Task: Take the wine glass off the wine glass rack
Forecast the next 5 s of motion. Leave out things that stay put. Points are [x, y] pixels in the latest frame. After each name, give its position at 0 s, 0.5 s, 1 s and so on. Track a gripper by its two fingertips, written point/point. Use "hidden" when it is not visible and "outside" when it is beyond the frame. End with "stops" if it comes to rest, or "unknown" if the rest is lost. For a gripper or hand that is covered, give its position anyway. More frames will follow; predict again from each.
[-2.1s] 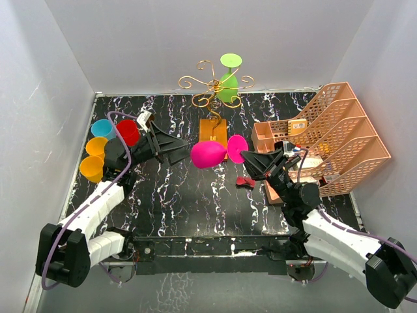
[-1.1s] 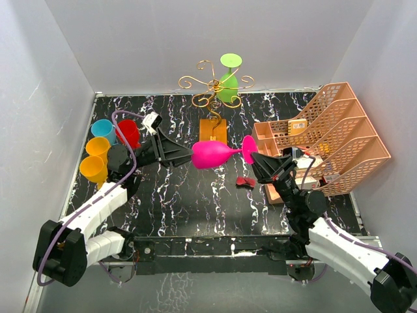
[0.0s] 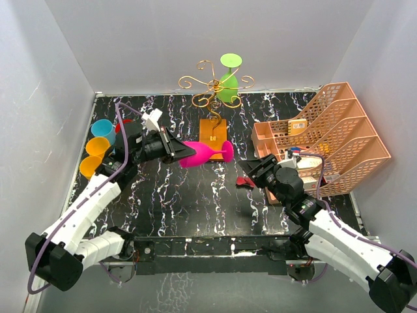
magenta plastic wine glass: [202, 153] [157, 167] [130, 163] [127, 159] [128, 156] stops
robot's left gripper: [195, 151]/[195, 151] [163, 163]/[164, 163] [137, 157]/[138, 157] [134, 154]/[135, 154] [129, 151]/[137, 149] [139, 138]/[158, 130] [172, 166]/[190, 162] [164, 160]/[184, 160] [159, 160]/[179, 163] [160, 163]/[180, 166] [161, 163]/[181, 167]
robot's right gripper: [240, 161]/[244, 167] [241, 166]/[246, 172] [242, 168]/[248, 174] [242, 167]/[248, 173] [243, 167]/[249, 173] [245, 166]/[253, 171] [252, 143]/[264, 146] [256, 88]/[269, 91] [249, 63]/[260, 66] [231, 55]/[240, 58] [232, 56]/[236, 57]

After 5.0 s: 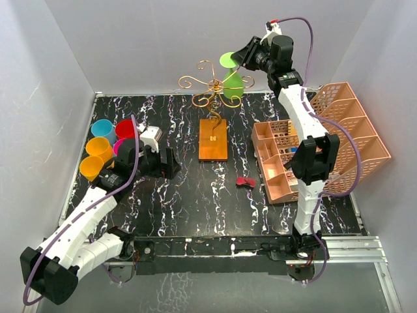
green plastic wine glass: [232, 78] [233, 76] [241, 74] [233, 80] [222, 72] [238, 68] [258, 63] [267, 79] [243, 149] [232, 163] [227, 151]
robot's left gripper: [161, 163]/[181, 167] [161, 163]/[181, 167] [161, 163]/[181, 167] [161, 163]/[181, 167] [161, 163]/[181, 167] [160, 163]/[180, 167] [159, 162]/[179, 166] [158, 162]/[179, 166] [165, 166]/[183, 167] [187, 155]/[195, 151] [204, 154]/[196, 150]
robot's right gripper: [232, 56]/[236, 57] [233, 54]/[235, 55] [242, 53]/[243, 54] [235, 60]/[235, 61] [225, 51]/[225, 52] [225, 37]/[225, 38] [238, 18]/[239, 18] [288, 90]/[288, 89] [245, 159]/[246, 159] [253, 154]/[252, 153] [256, 133]/[255, 133]

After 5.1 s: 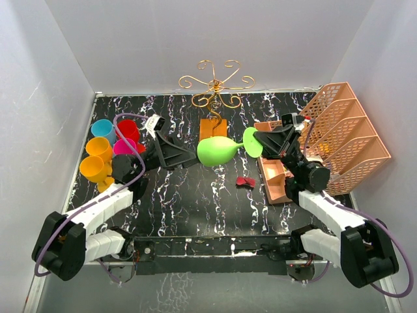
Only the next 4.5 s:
green plastic wine glass: [225, 149] [218, 162] [195, 173] [166, 177] [127, 180] stops
robot's left gripper: [205, 156]/[196, 154] [207, 162]/[203, 161] [202, 165]/[202, 165] [154, 176]/[154, 175] [134, 171]/[135, 171] [134, 171]/[135, 171] [124, 176]/[140, 169] [113, 145]/[138, 134] [92, 114]/[123, 111] [90, 114]/[122, 114]
robot's right gripper: [254, 132]/[252, 132] [250, 149]/[248, 149] [246, 159]/[250, 161] [249, 157]/[258, 160] [251, 158]/[261, 160] [252, 157]/[262, 159] [253, 157]/[263, 159] [251, 149]/[270, 149] [284, 120]/[312, 117] [306, 110]/[337, 111]

